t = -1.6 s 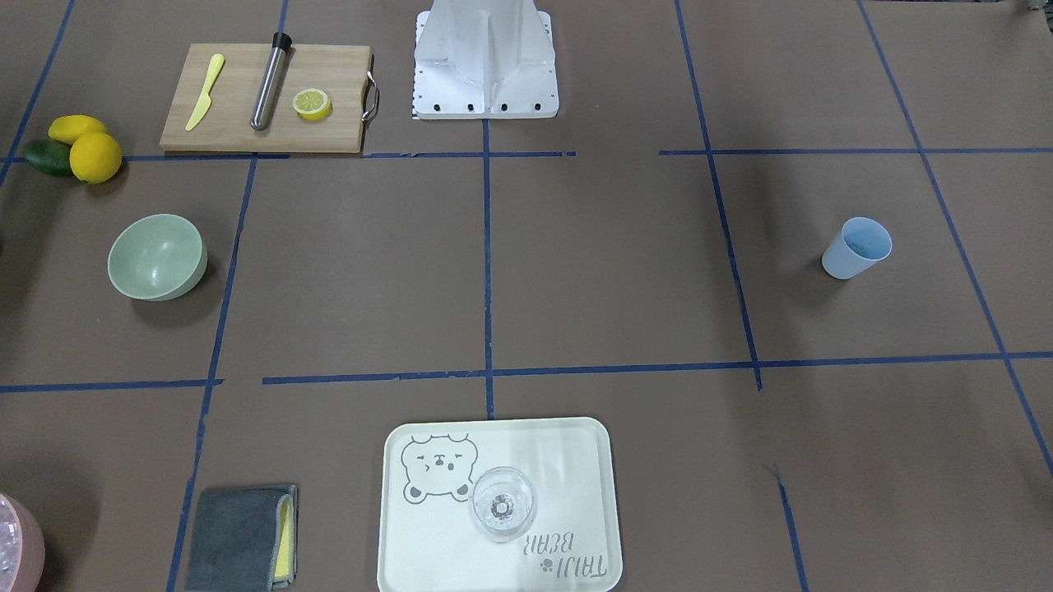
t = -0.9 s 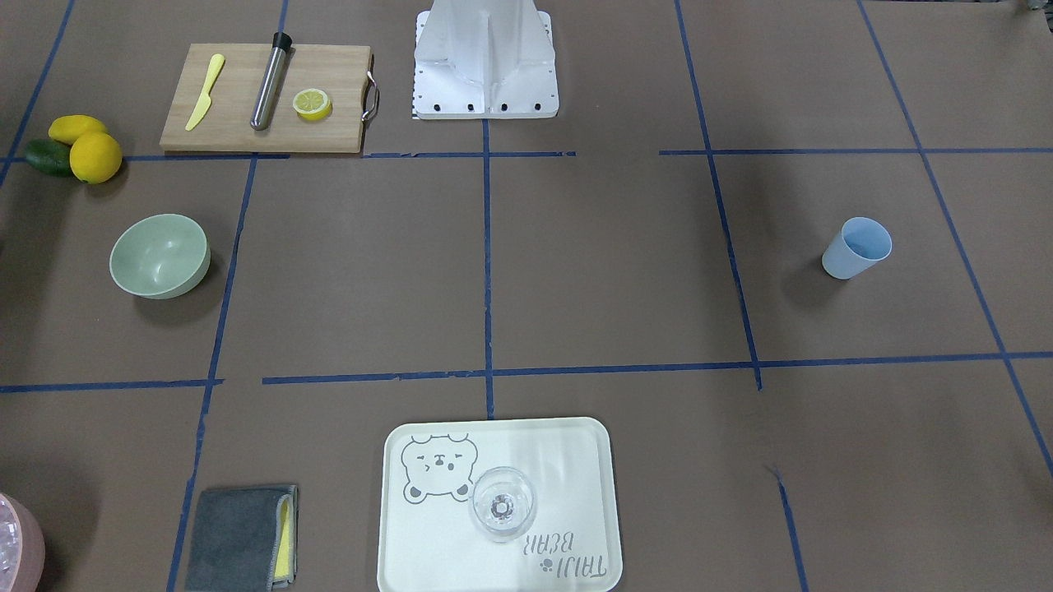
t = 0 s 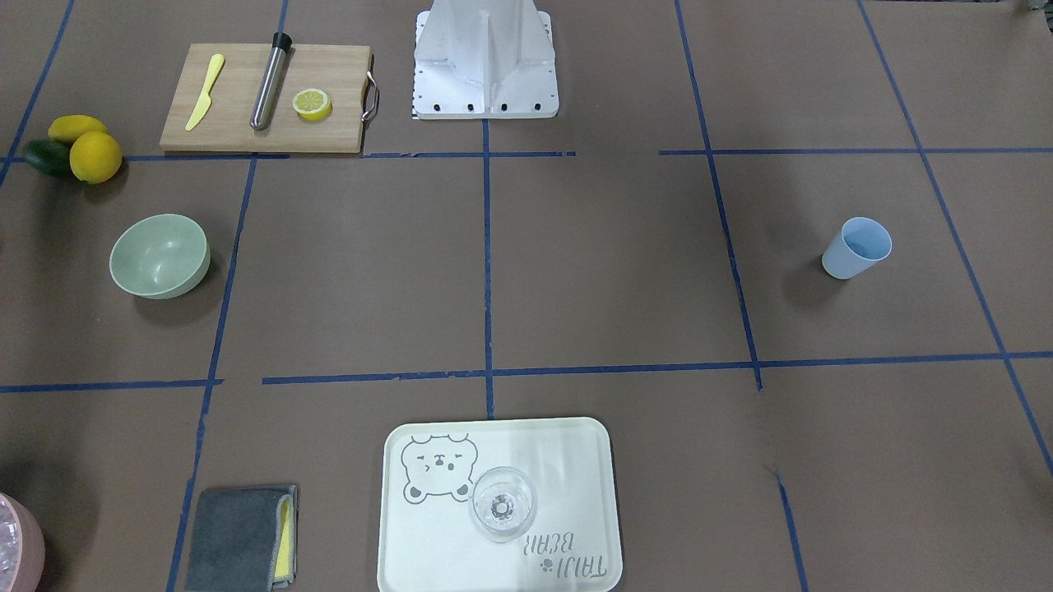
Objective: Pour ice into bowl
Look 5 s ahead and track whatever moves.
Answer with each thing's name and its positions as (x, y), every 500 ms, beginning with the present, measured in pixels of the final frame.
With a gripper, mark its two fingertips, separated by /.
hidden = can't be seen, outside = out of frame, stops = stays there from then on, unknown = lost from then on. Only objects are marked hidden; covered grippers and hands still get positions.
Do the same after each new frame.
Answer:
light green bowl: (160, 257) (160, 257) (160, 257) (160, 255) (165, 245) (179, 236) (258, 227) (338, 219) (421, 219) (505, 221) (590, 224)
robot's left gripper: outside outside outside/(1007, 117) outside/(995, 121) outside/(991, 124) (1029, 145)/(956, 137) (967, 156)/(902, 151) (925, 180)/(867, 180) (901, 205)/(849, 207) (877, 225)/(827, 228) (876, 239)/(826, 244)
robot's right gripper: outside (75, 248)/(21, 252) (145, 249)/(92, 250) (158, 251)/(107, 251) (147, 252)/(115, 252) (138, 238)/(136, 238) (155, 222)/(153, 222) (287, 222)/(285, 222) (424, 191)/(421, 190) (507, 212)/(504, 212) (548, 222)/(545, 222)

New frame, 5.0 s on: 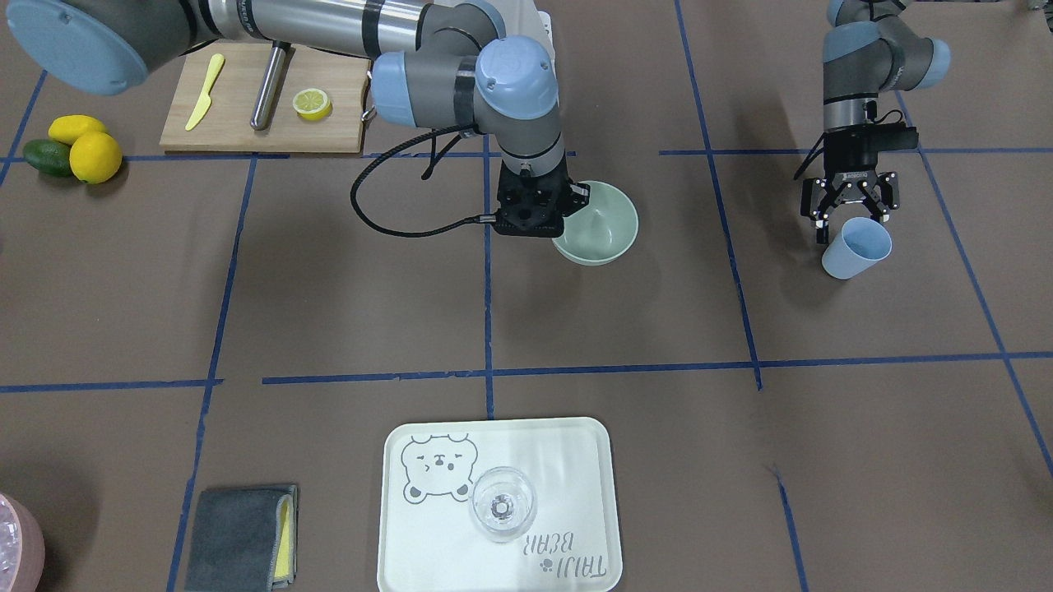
light green bowl: (594, 224) (603, 227) (611, 231) stops
light blue cup: (856, 248) (856, 248) (856, 248) (862, 254) (872, 261) (877, 269) (846, 273) (763, 264) (722, 242) (695, 217) (684, 204)
clear ice cubes: hidden hidden hidden hidden hidden hidden (829, 280) (760, 267) hidden hidden hidden
robot's left gripper: (876, 240)/(825, 244) (872, 244)/(822, 249) (870, 248)/(820, 253) (877, 255)/(828, 261) (881, 278)/(833, 285) (902, 288)/(858, 293) (870, 299)/(823, 302) (791, 290)/(742, 290) (723, 261)/(676, 263) (706, 235)/(663, 243) (702, 215)/(674, 232)
robot's right gripper: (550, 222)/(547, 222) (566, 226)/(563, 225) (572, 230)/(569, 229) (596, 231)/(559, 231) (601, 234)/(545, 232) (542, 240)/(482, 234) (446, 246)/(387, 243) (424, 247)/(365, 243) (404, 245)/(346, 243) stops

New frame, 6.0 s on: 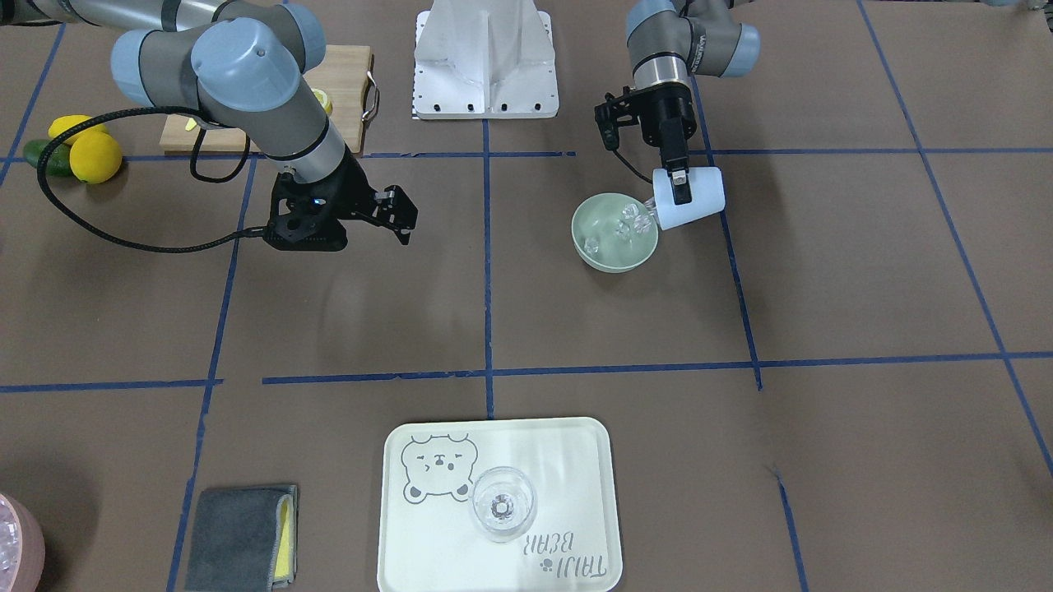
light blue cup: (688, 196) (686, 191) (685, 187) (689, 187) (696, 187) (773, 195) (840, 204) (872, 213) (908, 218) (904, 225) (881, 231)
clear ice cubes: (624, 227) (618, 234) (612, 241) stops
robot's left gripper: (684, 205)/(687, 223) (684, 205)/(688, 223) (682, 196)/(682, 215) (669, 190)/(663, 204) (699, 207)/(678, 210) (786, 223)/(747, 223) (871, 226)/(823, 227) (882, 236)/(837, 231) (932, 243)/(888, 240) (919, 251)/(879, 250) (900, 252)/(861, 253)
robot's right gripper: (404, 239)/(346, 239) (405, 240)/(346, 239) (405, 239)/(346, 239) (406, 238)/(348, 238) (411, 236)/(353, 235) (426, 228)/(369, 227) (444, 220)/(387, 219) (460, 212)/(403, 211) (469, 208)/(412, 207) stops

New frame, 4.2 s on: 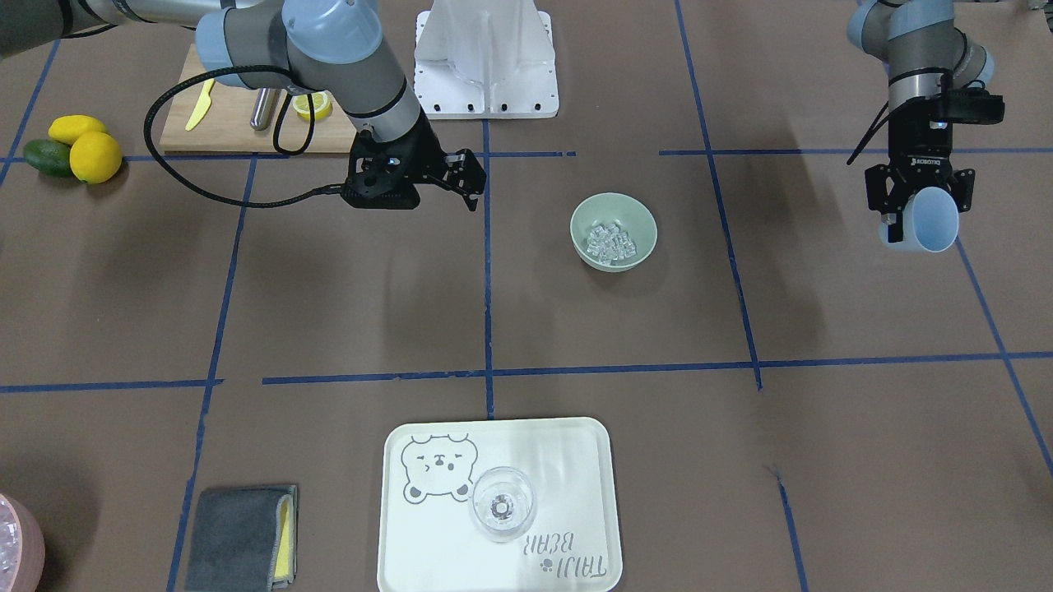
light green bowl: (614, 232) (614, 232) (614, 232) (614, 232) (614, 232) (614, 232) (614, 232) (614, 232) (614, 232) (597, 229) (554, 220)
light blue cup: (920, 220) (897, 227) (874, 233) (869, 235) (865, 236) (861, 238) (858, 240) stops
clear ice cubes: (610, 243) (610, 243) (610, 243) (610, 243) (610, 243) (610, 243) (610, 243) (610, 243) (610, 243) (595, 239) (555, 229)
robot's left gripper: (940, 244)/(897, 242) (907, 252)/(868, 251) (897, 253)/(858, 255) (890, 255)/(851, 256) (886, 257)/(848, 257) (884, 257)/(846, 258) (890, 253)/(837, 254) (888, 253)/(834, 253) (890, 248)/(835, 247) (888, 240)/(832, 237) (917, 249)/(853, 244)
robot's right gripper: (471, 206)/(414, 205) (473, 205)/(417, 204) (474, 204)/(418, 202) (478, 202)/(421, 201) (491, 197)/(434, 196) (514, 206)/(458, 204) (569, 225)/(513, 222) (595, 243)/(540, 240) (600, 236)/(546, 233) (594, 229)/(551, 228) (582, 222)/(580, 222)

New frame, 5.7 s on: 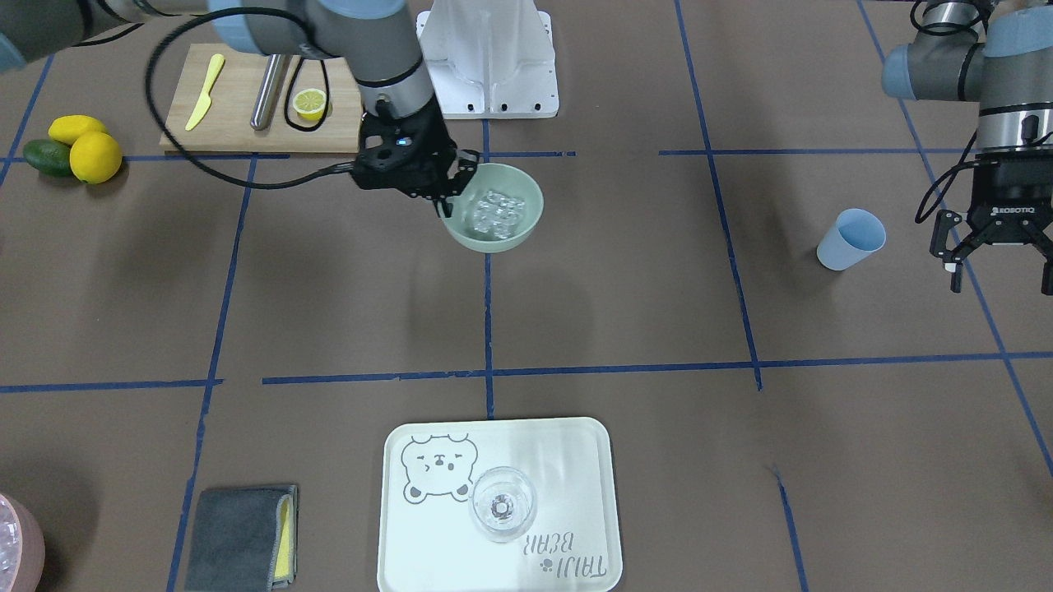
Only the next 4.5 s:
light green bowl: (490, 207) (331, 232) (172, 256) (105, 259) stops
clear ice cubes: (495, 214) (345, 237) (195, 260) (127, 262) stops
robot's left gripper: (1044, 293)/(959, 291) outside/(1009, 287) outside/(1017, 263) outside/(1021, 257) outside/(1022, 254) outside outside outside stops
robot's right gripper: (449, 214)/(446, 214) (269, 257)/(266, 257) (113, 271)/(110, 271) (71, 257)/(62, 257) (21, 253)/outside outside outside outside outside outside

